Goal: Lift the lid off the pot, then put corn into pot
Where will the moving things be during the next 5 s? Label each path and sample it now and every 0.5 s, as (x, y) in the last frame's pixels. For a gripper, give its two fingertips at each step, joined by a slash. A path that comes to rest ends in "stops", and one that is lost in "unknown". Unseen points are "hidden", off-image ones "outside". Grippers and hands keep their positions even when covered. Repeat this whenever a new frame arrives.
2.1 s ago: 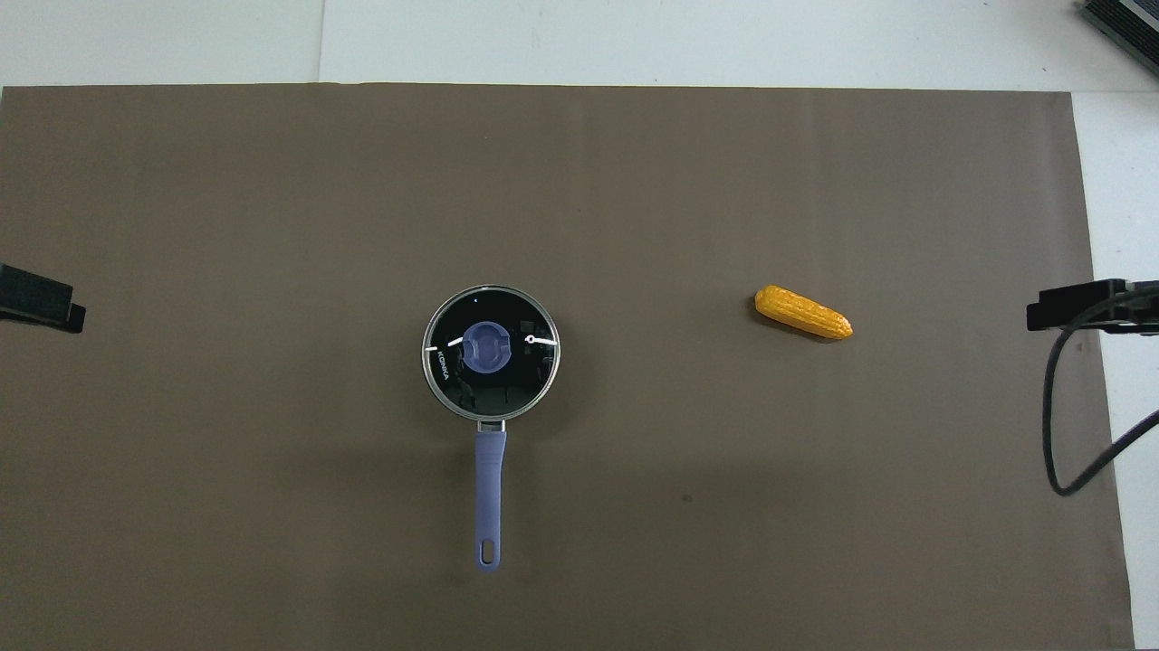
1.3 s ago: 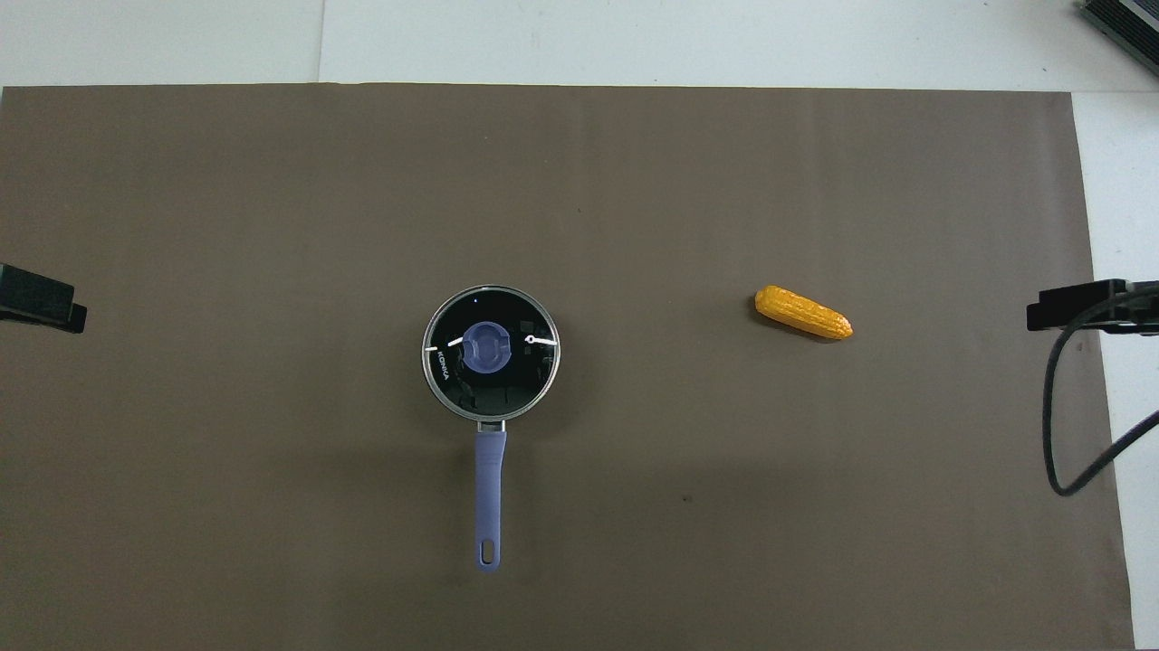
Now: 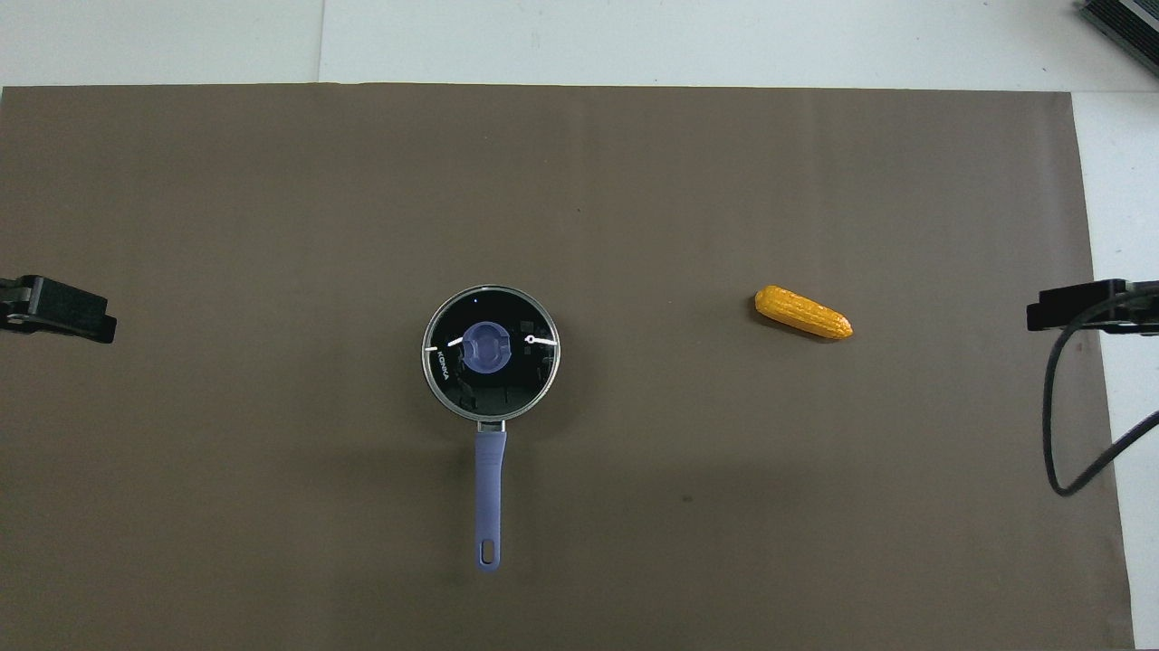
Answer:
robot's left gripper: (125, 335)/(18, 331) (181, 343)/(85, 337) (257, 344)/(170, 332) (340, 349)/(255, 342) (441, 346)/(363, 344) (507, 338)/(433, 341) (519, 333)/(448, 337) (519, 336)/(448, 340) (518, 337)/(450, 341) (507, 340)/(463, 342) (506, 335)/(463, 338)
robot's right gripper: (1141, 320)/(1035, 316) (1141, 320)/(1035, 316) (1141, 320)/(1035, 316) (1141, 320)/(1035, 316) (1141, 320)/(1035, 316) (1141, 320)/(1035, 316) (1141, 320)/(1035, 316) (1141, 320)/(1035, 316) (1140, 324)/(1035, 320) (1132, 346)/(1027, 343) (1027, 316)/(941, 317)

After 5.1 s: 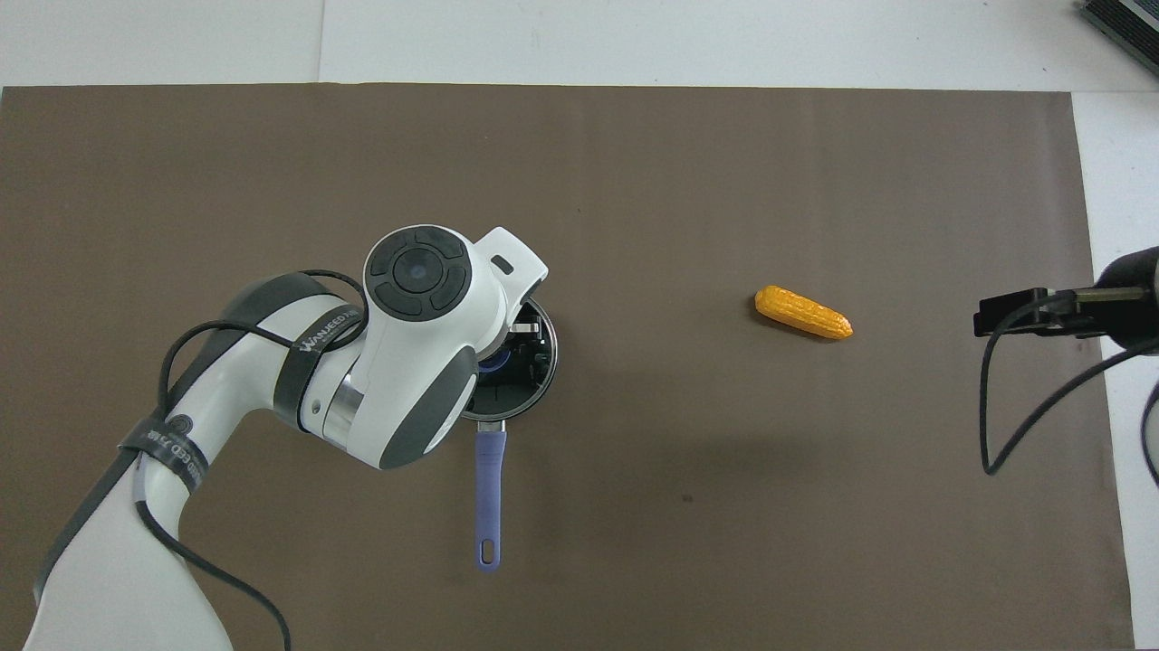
glass lid with blue knob: (487, 351) (458, 313) (365, 286) (206, 277) (171, 317) (171, 352) (186, 361) stops
yellow corn cob: (802, 313) (802, 313) (802, 313) (802, 313) (802, 313) (807, 306) (825, 290) (756, 291) (630, 330) (530, 362) (492, 351)
robot's left gripper: (506, 332)/(462, 335) (466, 293)/(418, 296) (347, 270)/(296, 265) (222, 268)/(172, 260) (178, 306)/(132, 300) (177, 338)/(136, 335) (187, 352)/(142, 349) (185, 330)/(116, 326) (190, 281)/(114, 283) (178, 274)/(91, 283) (133, 300)/(35, 311)
robot's right gripper: (1011, 311)/(928, 313) (889, 273)/(825, 298) (832, 262)/(795, 311) (802, 279)/(769, 328) (810, 287)/(779, 330) (801, 300)/(784, 316) (830, 280)/(806, 292) (769, 283)/(740, 288) (642, 322)/(612, 324) (545, 348)/(516, 349) (509, 338)/(482, 338)

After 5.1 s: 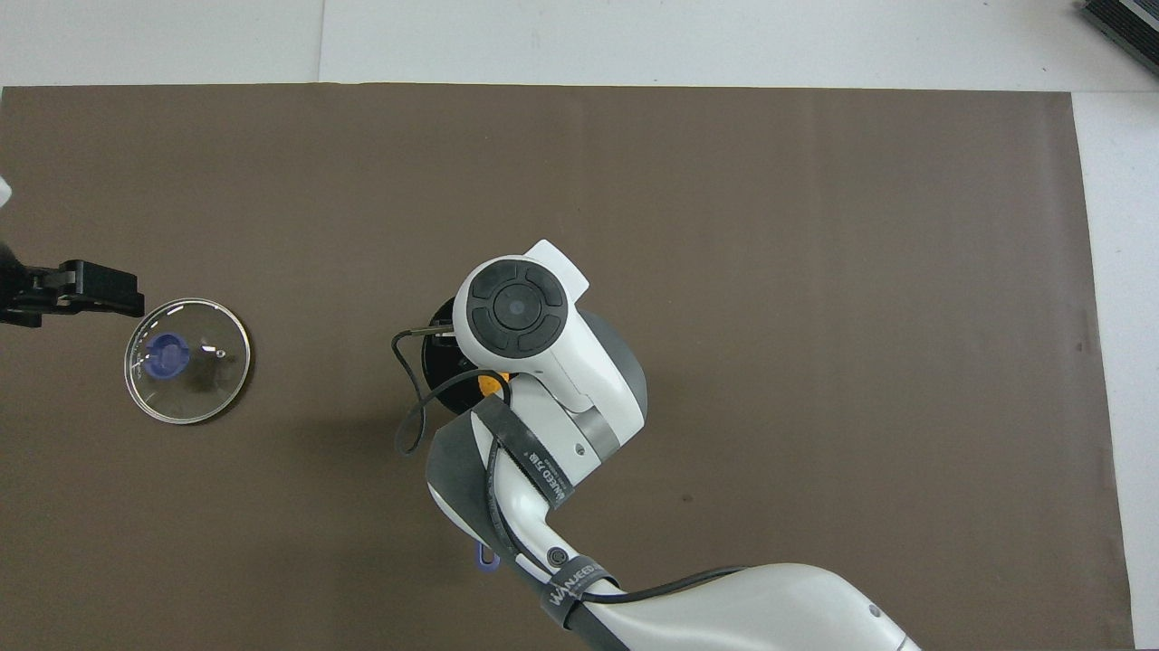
robot's left gripper: (132, 302)/(33, 312) (106, 307)/(2, 313) (116, 309)/(12, 313) (119, 310)/(15, 313) (119, 312)/(15, 315) (118, 312)/(15, 315) (117, 312)/(14, 315) (116, 312)/(13, 315) (110, 312)/(6, 316) stops
robot's right gripper: (507, 335)/(480, 336) (502, 339)/(475, 340) (508, 350)/(482, 350) (526, 348)/(465, 347) (602, 292)/(526, 284) (785, 243)/(698, 233) (985, 258)/(886, 246) (1131, 293)/(1020, 279) outside/(1050, 295) stops

